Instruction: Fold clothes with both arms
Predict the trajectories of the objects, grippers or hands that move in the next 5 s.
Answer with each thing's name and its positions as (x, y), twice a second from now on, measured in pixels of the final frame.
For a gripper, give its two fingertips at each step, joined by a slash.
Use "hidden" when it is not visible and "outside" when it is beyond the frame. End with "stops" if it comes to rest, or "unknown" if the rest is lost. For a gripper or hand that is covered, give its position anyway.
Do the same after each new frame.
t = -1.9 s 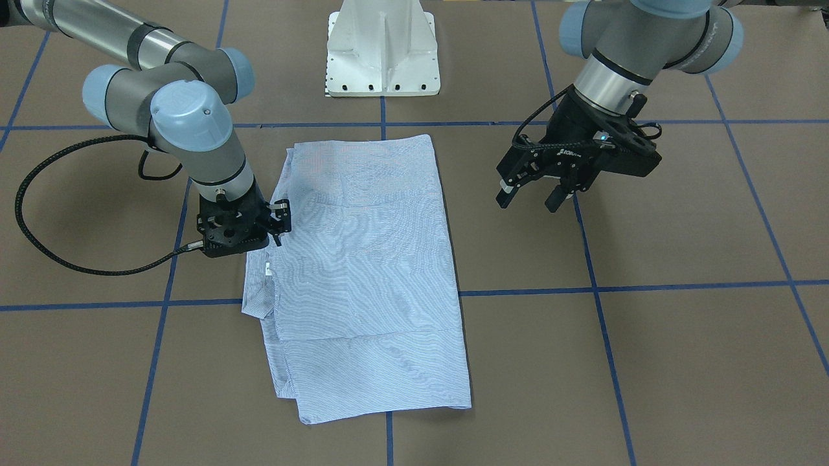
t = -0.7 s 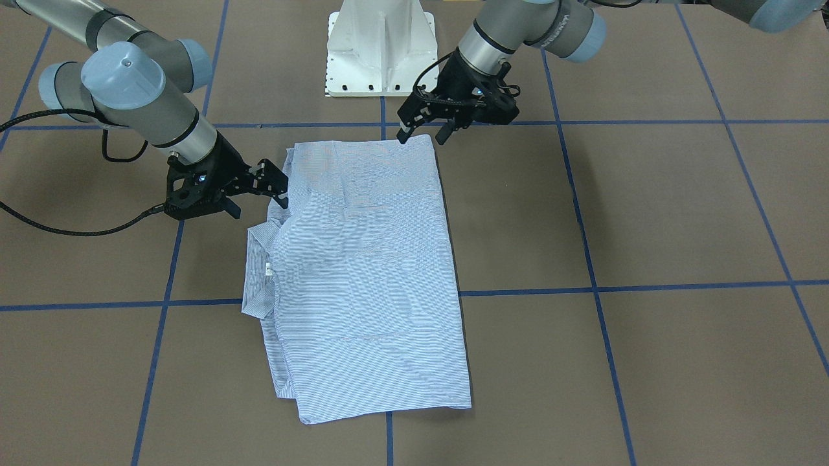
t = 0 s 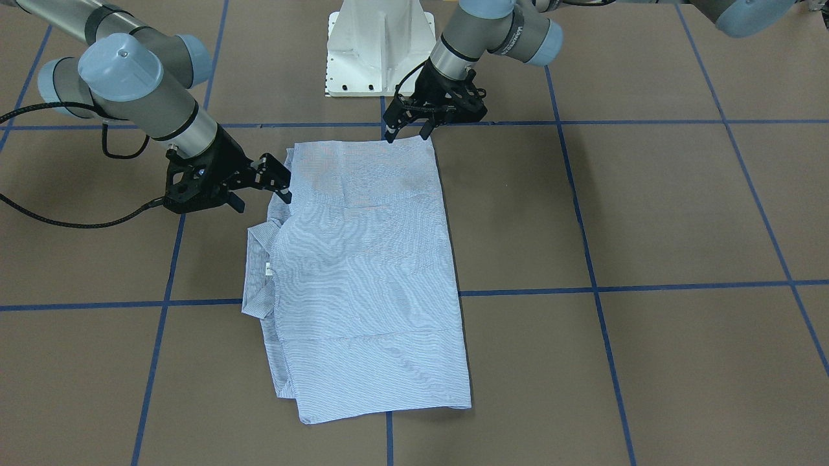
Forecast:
robot's left gripper: (421, 139)/(388, 141) (429, 145)/(398, 150) (433, 145)/(402, 151) (433, 142)/(402, 148) (428, 142)/(402, 147) (422, 145)/(407, 148) (412, 143)/(412, 144) (408, 132)/(407, 132) stops
robot's right gripper: (289, 201)/(246, 210) (289, 202)/(245, 210) (288, 202)/(245, 210) (288, 202)/(245, 211) (288, 202)/(245, 211) (287, 203)/(244, 211) (288, 202)/(245, 209) (309, 191)/(270, 190) (319, 176)/(281, 169) (315, 166)/(278, 157) (318, 162)/(281, 154)

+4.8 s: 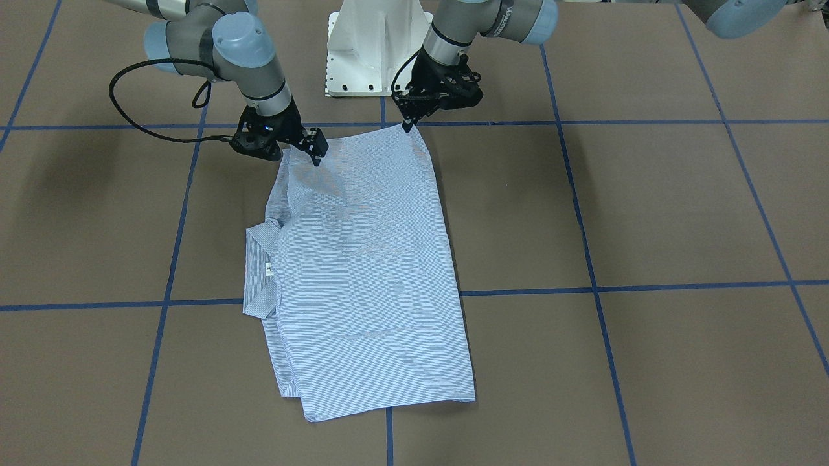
light blue striped shirt: (363, 278) (363, 278) (363, 278) (363, 278) (363, 278) (363, 278) (363, 275) (359, 267) (352, 256) (351, 251) (350, 246)
robot's left gripper: (406, 131)/(406, 131) (406, 131)/(406, 131) (406, 130)/(405, 130) (406, 130)/(405, 130) (406, 130)/(405, 130) (406, 130)/(406, 131) (405, 127)/(404, 127) (405, 126)/(404, 126) (404, 122)/(403, 122) (396, 105)/(396, 105) (392, 97)/(392, 97)
robot's right gripper: (316, 164)/(279, 155) (317, 162)/(285, 155) (316, 161)/(287, 155) (314, 161)/(290, 156) (308, 161)/(298, 158) (304, 159)/(304, 159) (304, 155)/(304, 155) (297, 150)/(296, 149) (292, 132)/(292, 132) (296, 125)/(296, 125) (294, 132)/(294, 132)

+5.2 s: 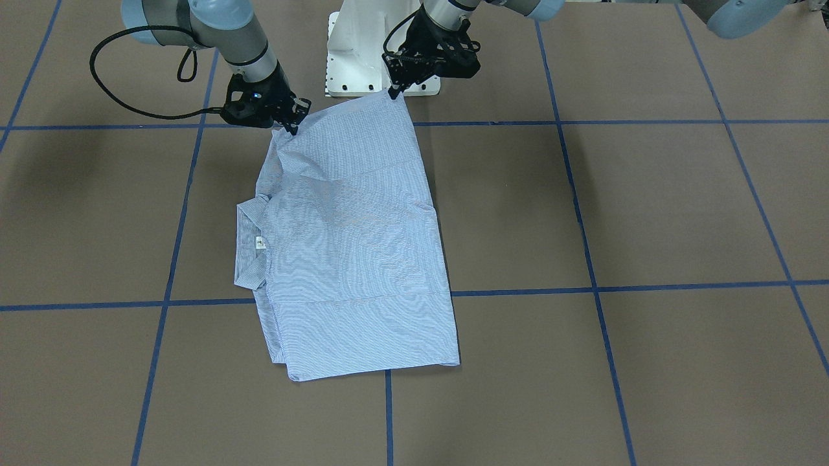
robot's right gripper: (294, 136)/(293, 136) (296, 139)/(295, 139) (296, 132)/(295, 132) (297, 129)/(295, 129) (305, 138)/(272, 133) (303, 143)/(265, 135) (304, 142)/(268, 135) (302, 141)/(273, 135) (296, 141)/(281, 138) (289, 140)/(288, 140) (291, 138)/(290, 138)

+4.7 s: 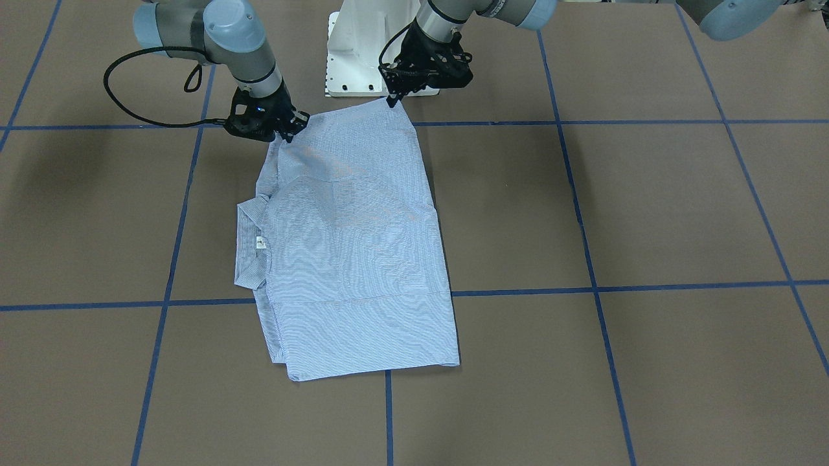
light blue striped shirt: (350, 246) (351, 237) (353, 229) (354, 224) (356, 230) (358, 243) (361, 257) (365, 264) (364, 275) (362, 286) (360, 297)
robot's left gripper: (391, 106)/(390, 106) (389, 102)/(388, 102) (385, 82)/(385, 82) (384, 74)/(383, 74) (398, 107)/(398, 106) (412, 170)/(411, 170) (441, 204)/(440, 204) (445, 224)/(444, 224) (445, 262)/(444, 262) (453, 296)/(453, 296) (442, 310)/(441, 310)
robot's right gripper: (289, 140)/(289, 140) (292, 133)/(292, 133) (292, 117)/(291, 117) (290, 117)/(289, 117) (292, 151)/(292, 151) (302, 200)/(302, 200) (302, 238)/(302, 238) (315, 257)/(315, 256) (315, 281)/(314, 281) (315, 301)/(315, 301) (310, 308)/(309, 307)

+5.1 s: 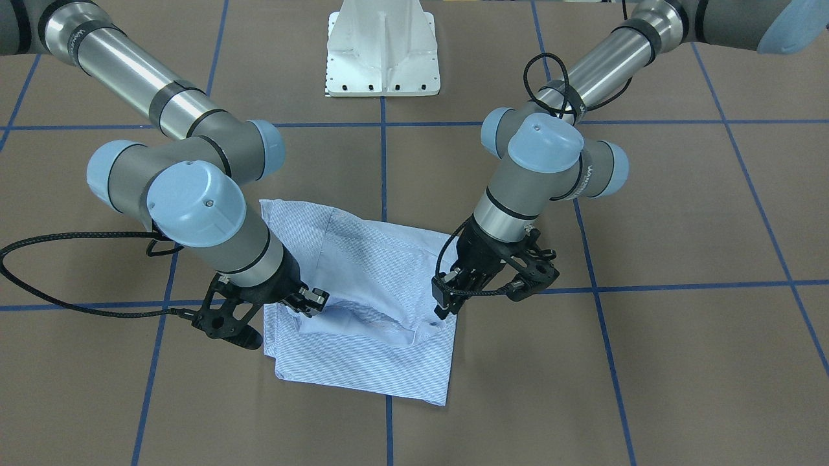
robot's left gripper: (447, 313)/(443, 315) (515, 318)/(481, 338) (556, 295)/(522, 310) (562, 284)/(527, 296) (558, 286)/(522, 297) (546, 289)/(507, 301) (539, 289)/(499, 300) (536, 289)/(495, 299) stops
robot's right gripper: (309, 311)/(304, 308) (308, 317)/(265, 300) (341, 298)/(288, 295) (331, 300)/(277, 314) (328, 305)/(278, 325) (319, 294)/(272, 313) (315, 293)/(276, 308) (321, 286)/(291, 297) (309, 290)/(306, 292) (306, 296)/(305, 296) (274, 326)/(274, 326)

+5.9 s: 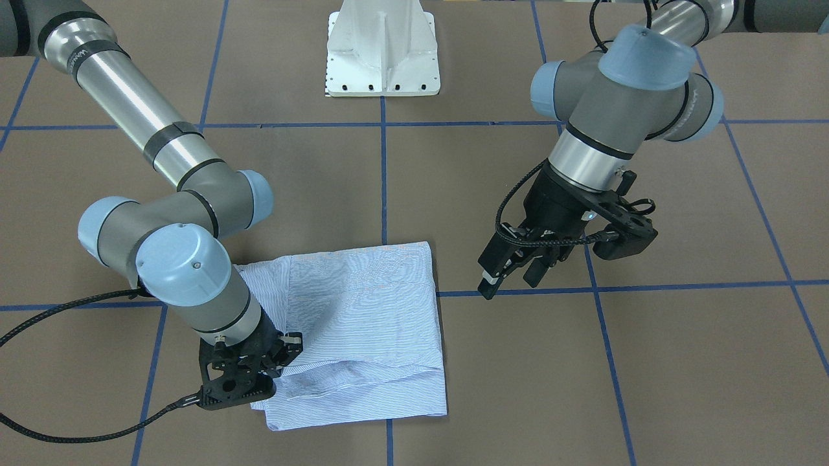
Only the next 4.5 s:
robot's left gripper: (527, 285)/(485, 295) (526, 285)/(484, 294) (528, 285)/(486, 295) (523, 282)/(481, 292) (519, 280)/(477, 290) (515, 278)/(473, 287) (513, 277)/(471, 286) (520, 269)/(478, 276) (589, 243)/(542, 243) (739, 239)/(684, 236)
robot's right gripper: (277, 372)/(276, 372) (277, 377)/(277, 377) (299, 372)/(266, 380) (301, 322)/(249, 334) (287, 292)/(238, 300) (275, 290)/(229, 297) (265, 298)/(218, 304) (244, 304)/(195, 309) (187, 273)/(130, 279) (86, 246)/(18, 259)

